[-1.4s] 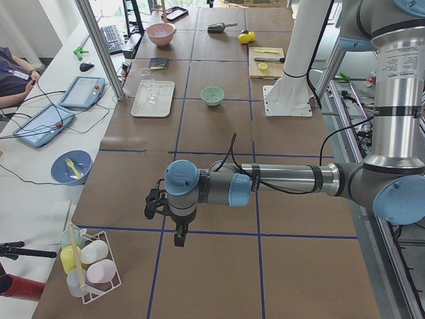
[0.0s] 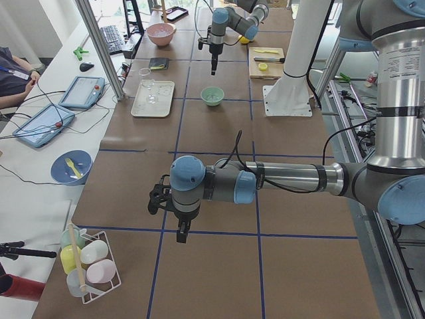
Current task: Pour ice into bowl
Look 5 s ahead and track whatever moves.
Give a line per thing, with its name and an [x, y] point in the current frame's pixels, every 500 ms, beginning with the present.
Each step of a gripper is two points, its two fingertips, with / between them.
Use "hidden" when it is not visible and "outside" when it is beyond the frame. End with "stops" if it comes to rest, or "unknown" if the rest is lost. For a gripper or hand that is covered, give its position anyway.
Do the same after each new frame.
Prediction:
green bowl: [212, 96] [212, 96] [212, 96] [212, 92] [209, 78] [207, 64] [209, 52] [211, 47] [212, 44] stops
robot's right gripper: [213, 76]/[213, 69] [212, 91]/[213, 83] [212, 93]/[213, 87] [212, 90]/[212, 89] [210, 78]/[210, 78] [207, 59]/[207, 58] [207, 48]/[207, 47] [213, 39]/[212, 39] [212, 39]/[212, 39] [212, 40]/[212, 40] [211, 38]/[210, 36]

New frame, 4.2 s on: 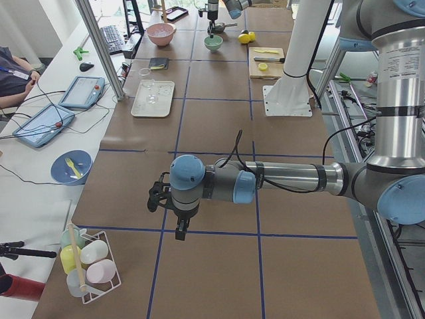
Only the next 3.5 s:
robot's left gripper: [182, 234]/[189, 210] [182, 234]/[189, 210] [182, 234]/[188, 210] [184, 235]/[190, 210] [188, 241]/[193, 216] stops
robot's right gripper: [212, 40]/[212, 39] [212, 40]/[212, 39] [208, 33]/[208, 30] [209, 20]/[207, 15] [214, 8]/[213, 3] [219, 6]/[219, 0] stops

